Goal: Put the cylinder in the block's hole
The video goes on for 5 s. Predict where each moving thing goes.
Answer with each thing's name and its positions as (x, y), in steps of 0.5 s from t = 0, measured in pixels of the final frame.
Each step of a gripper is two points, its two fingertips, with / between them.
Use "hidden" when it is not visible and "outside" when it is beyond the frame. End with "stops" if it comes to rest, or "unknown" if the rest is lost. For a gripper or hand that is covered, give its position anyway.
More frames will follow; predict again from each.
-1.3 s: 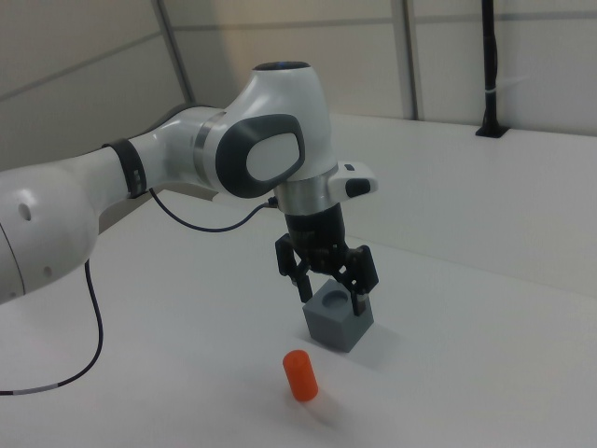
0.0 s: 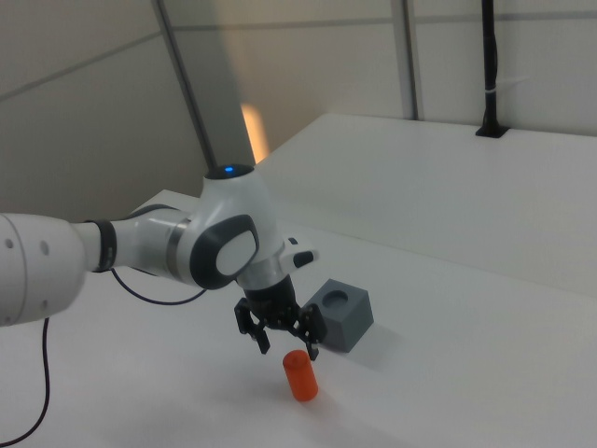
orange cylinder: (300, 376) (305, 340) (310, 303) (315, 267) (321, 274) (327, 282) (331, 287) stops
gripper: (314, 355)/(269, 350) (312, 365)/(283, 361) (311, 300)/(287, 296) (326, 259)/(303, 255) (338, 267)/(316, 263) (341, 282)/(318, 277) (346, 274)/(308, 266) (329, 269)/(283, 259) (341, 279)/(294, 271) (337, 286)/(290, 278) (322, 283)/(275, 274)

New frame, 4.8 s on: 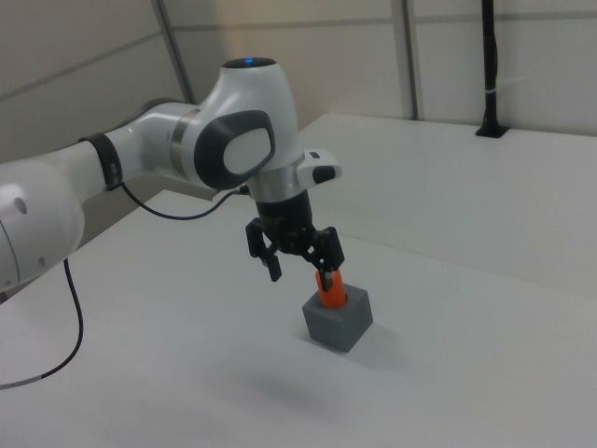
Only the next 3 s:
gripper: (328, 287)/(281, 279) (322, 278)/(274, 270) (319, 275)/(271, 266) (315, 266)/(267, 258) stops

